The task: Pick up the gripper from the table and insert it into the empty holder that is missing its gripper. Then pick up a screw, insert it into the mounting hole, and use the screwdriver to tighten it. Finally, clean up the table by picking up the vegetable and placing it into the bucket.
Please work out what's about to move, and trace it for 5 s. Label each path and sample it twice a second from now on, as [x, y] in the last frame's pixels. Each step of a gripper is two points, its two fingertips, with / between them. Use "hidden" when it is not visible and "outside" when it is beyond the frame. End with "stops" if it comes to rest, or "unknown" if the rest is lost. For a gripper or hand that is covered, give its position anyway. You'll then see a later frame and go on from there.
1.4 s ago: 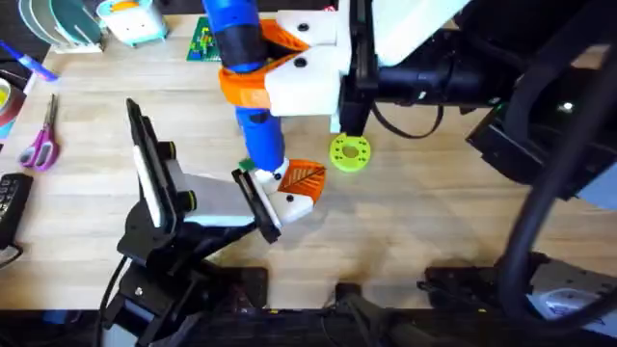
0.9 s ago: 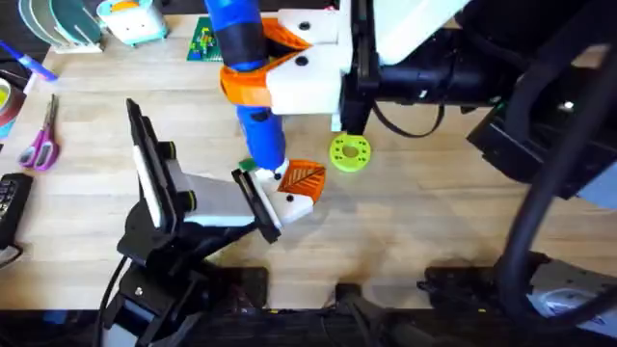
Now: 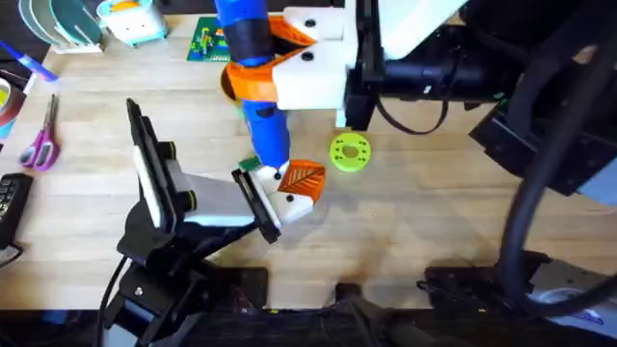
blue electric screwdriver: [253, 64] [252, 66] [252, 68] [251, 62] [321, 35] [410, 61] [434, 83] [427, 83] [419, 83] stops
left gripper: [323, 167]/[325, 171] [323, 167]/[325, 171] [323, 167]/[325, 171] [323, 167]/[325, 171] [323, 167]/[325, 171] [323, 167]/[325, 171] [318, 160]/[327, 172] [311, 149]/[332, 174] [303, 138]/[336, 176] [290, 134]/[325, 175] [273, 135]/[303, 171]
right gripper: [227, 67]/[237, 25] [226, 70]/[236, 29] [225, 72]/[236, 32] [223, 64]/[235, 24] [297, 25]/[308, 2] [385, 49]/[398, 36] [401, 75]/[421, 60] [387, 77]/[413, 58] [372, 79]/[405, 57] [365, 80]/[401, 56] [363, 81]/[400, 55]

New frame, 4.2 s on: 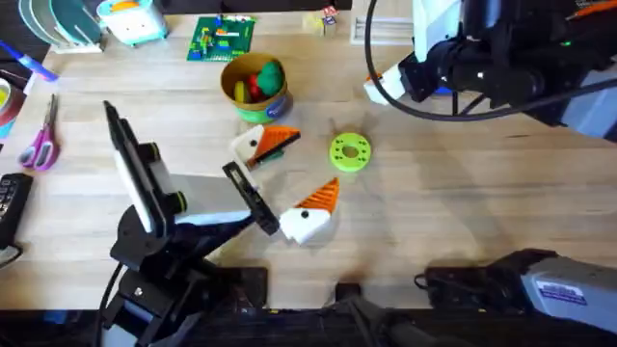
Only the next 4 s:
green toy asparagus bundle: [261, 157] [261, 157] [261, 157] [261, 157] [257, 109] [254, 61] [251, 30] [251, 69] [248, 73]
left gripper: [300, 133]/[337, 177] [283, 134]/[316, 173] [266, 135]/[295, 170] [249, 136]/[274, 166] [246, 96]/[267, 118] [243, 55]/[260, 70] [241, 29]/[254, 38] [240, 59]/[254, 67] [233, 47]/[281, 73]
right gripper: [366, 80]/[402, 56] [364, 81]/[401, 56] [363, 81]/[400, 55] [361, 82]/[399, 55] [372, 84]/[417, 53] [383, 86]/[435, 51] [391, 88]/[449, 49] [391, 88]/[449, 49] [395, 107]/[459, 76]

